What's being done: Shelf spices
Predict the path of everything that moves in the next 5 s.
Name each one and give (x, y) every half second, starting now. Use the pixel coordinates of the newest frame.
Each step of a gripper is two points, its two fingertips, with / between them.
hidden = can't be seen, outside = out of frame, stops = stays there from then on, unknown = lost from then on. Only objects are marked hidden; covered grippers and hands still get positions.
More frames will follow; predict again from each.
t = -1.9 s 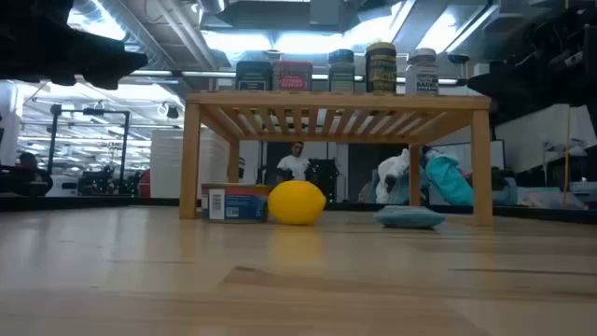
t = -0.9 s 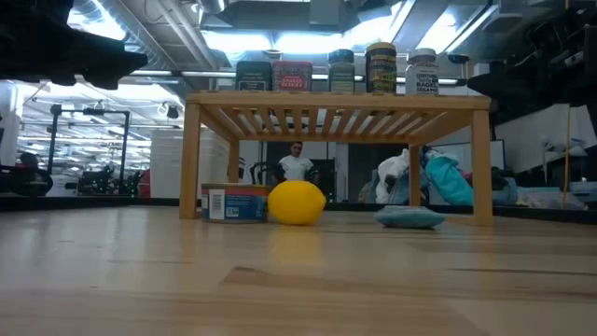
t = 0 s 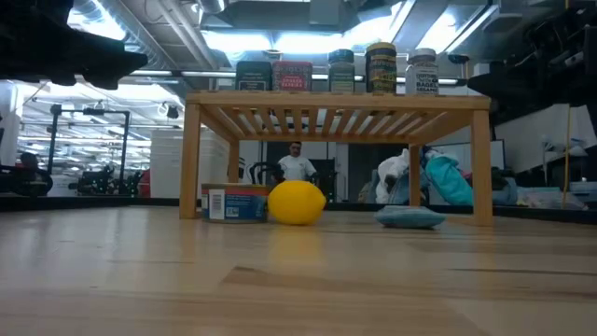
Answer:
robot's left gripper: (146, 62)/(124, 52) (146, 62)/(124, 52) (146, 53)/(125, 37) (152, 39)/(139, 16) (165, 61)/(167, 50) (206, 55)/(211, 52) (237, 91)/(240, 84) (239, 92)/(240, 83) (241, 89)/(241, 78) (250, 79)/(250, 68) (262, 112)/(266, 106)
robot's right gripper: (469, 84)/(469, 84) (469, 83)/(469, 83) (476, 77)/(476, 77) (476, 69)/(476, 69) (477, 57)/(477, 57) (478, 52)/(478, 52) (477, 66)/(477, 66) stops

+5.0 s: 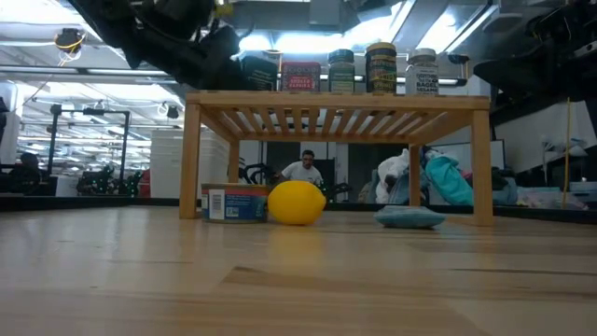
green black pepper tin: (257, 79) (257, 82) (244, 49) (241, 0) (290, 31) (359, 62) (429, 92) (492, 122) (546, 152) (553, 159) (550, 189)
robot's left gripper: (262, 112)/(266, 106) (261, 106)/(263, 105) (250, 65)/(250, 60) (252, 22)/(249, 11) (311, 63)/(310, 52) (404, 68)/(406, 56) (452, 129)/(457, 121) (493, 150)/(502, 146) (561, 182)/(576, 178) (554, 185)/(577, 180) (553, 178)/(580, 173)

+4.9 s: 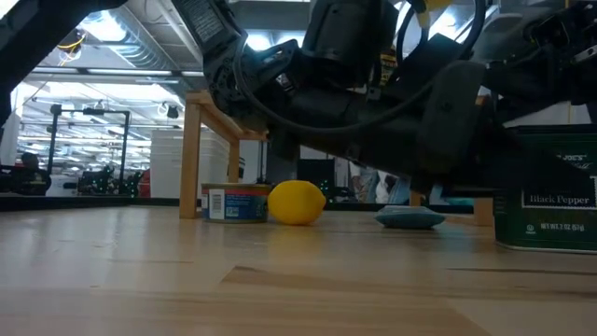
robot's left gripper: (551, 185)/(577, 180) (554, 166)/(580, 158) (554, 91)/(578, 75) (503, 20)/(516, 5) outside (292, 32)/(294, 34) (241, 77)/(243, 81) (189, 71)/(194, 71) (217, 93)/(221, 91) (244, 93)/(248, 88) (266, 101)/(268, 94)
robot's right gripper: (477, 76)/(477, 76) (477, 76)/(477, 76) (477, 77)/(477, 77) (477, 77)/(477, 77) (477, 77)/(477, 77) (474, 66)/(474, 66) (482, 60)/(482, 60) (484, 61)/(484, 61) (484, 60)/(484, 60) (488, 58)/(480, 63) (489, 58)/(480, 64)

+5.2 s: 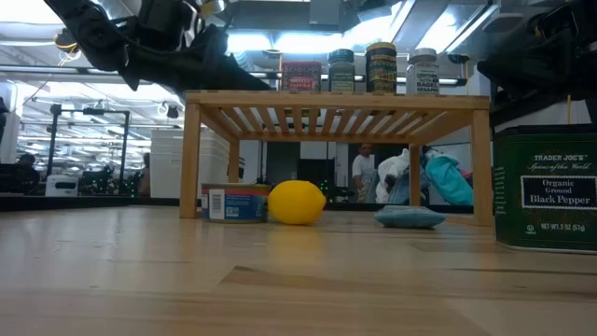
red smoked paprika tin: (300, 81) (300, 81) (300, 81) (300, 81) (303, 81) (307, 80) (308, 80) stops
robot's left gripper: (268, 96)/(270, 89) (268, 93)/(271, 85) (267, 96)/(272, 85) (271, 88)/(275, 76) (285, 70)/(290, 58) (285, 87)/(290, 80) (286, 93)/(287, 86) (291, 91)/(290, 84) (290, 89)/(290, 83) (294, 85)/(292, 78) (291, 89)/(291, 84)

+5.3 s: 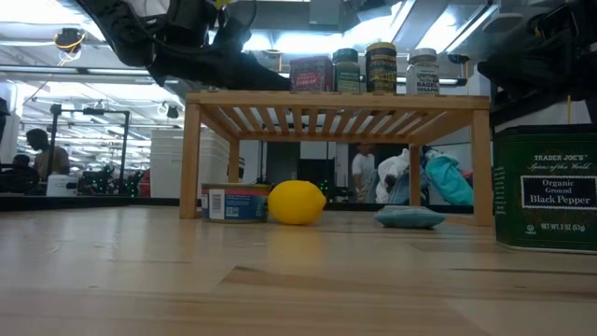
red smoked paprika tin: (312, 77) (312, 77) (312, 77) (312, 77) (312, 77) (312, 77) (317, 76) (325, 72) (333, 69) stops
robot's left gripper: (289, 90)/(290, 86) (291, 87)/(290, 81) (293, 83)/(290, 77) (290, 90)/(290, 86) (290, 88)/(290, 83) (289, 89)/(288, 83) (298, 81)/(297, 74) (314, 102)/(310, 95) (318, 96)/(313, 88) (309, 88)/(306, 81) (278, 66)/(275, 58)
robot's right gripper: (489, 59)/(480, 65) (489, 59)/(480, 65) (489, 59)/(480, 64) (489, 59)/(480, 65) (489, 59)/(480, 65) (489, 59)/(480, 65) (488, 59)/(479, 65) (488, 66)/(480, 72) (489, 67)/(480, 72) (486, 57)/(478, 64) (475, 34)/(466, 42)

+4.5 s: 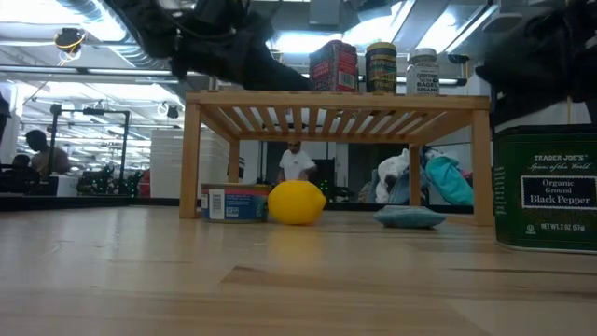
robot's left gripper: (309, 88)/(306, 81) (278, 66)/(275, 58) (273, 70)/(267, 60) (265, 81)/(256, 72) (264, 81)/(255, 73) (266, 79)/(257, 70) (263, 83)/(253, 74) stops
robot's right gripper: (486, 57)/(478, 64) (475, 34)/(466, 42) (421, 28)/(413, 36) outside outside (488, 35)/(480, 41) (475, 60)/(471, 64) (465, 58)/(464, 62) (464, 61)/(464, 66) (467, 51)/(469, 59) (445, 68)/(448, 78)

